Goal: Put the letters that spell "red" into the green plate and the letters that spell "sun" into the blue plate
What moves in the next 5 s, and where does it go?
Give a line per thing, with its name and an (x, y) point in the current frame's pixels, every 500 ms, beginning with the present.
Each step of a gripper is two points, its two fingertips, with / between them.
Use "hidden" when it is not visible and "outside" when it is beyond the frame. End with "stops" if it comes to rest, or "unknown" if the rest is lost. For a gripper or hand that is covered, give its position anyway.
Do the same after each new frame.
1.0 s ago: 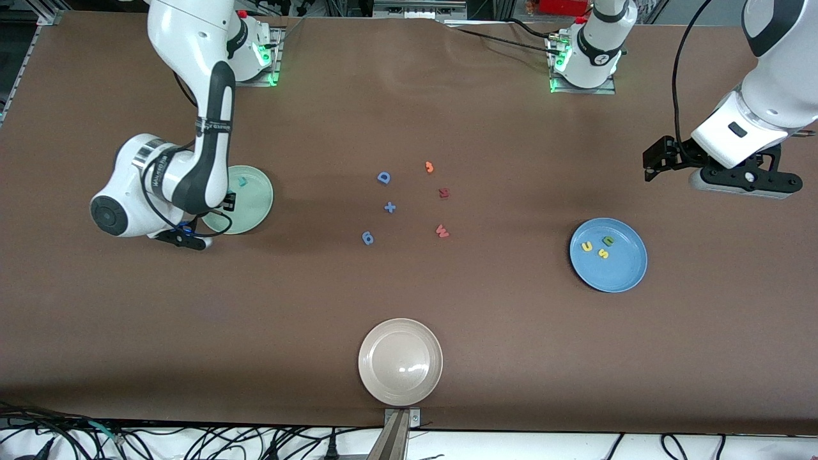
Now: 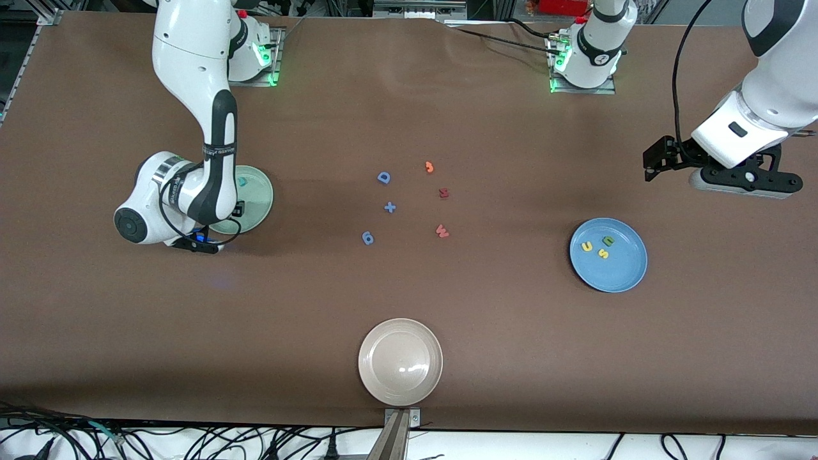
robot's right gripper: (229, 202)/(243, 204) (215, 198)/(245, 203) (193, 183)/(224, 189) (185, 174)/(219, 182) (168, 179)/(202, 186) (126, 178)/(167, 180) (89, 184)/(131, 183) (91, 185)/(135, 183) (97, 182)/(142, 178) stops

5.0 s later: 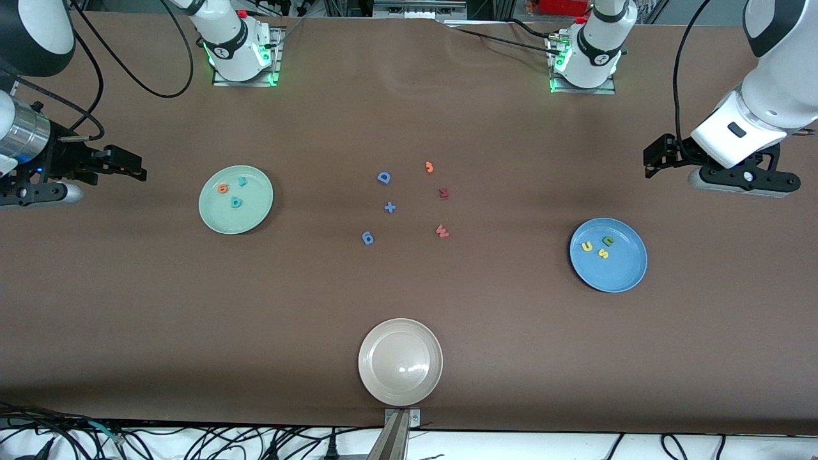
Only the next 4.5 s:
robot's left gripper: (649, 173)/(699, 179) (652, 170)/(704, 176) (658, 176)/(711, 183) stops

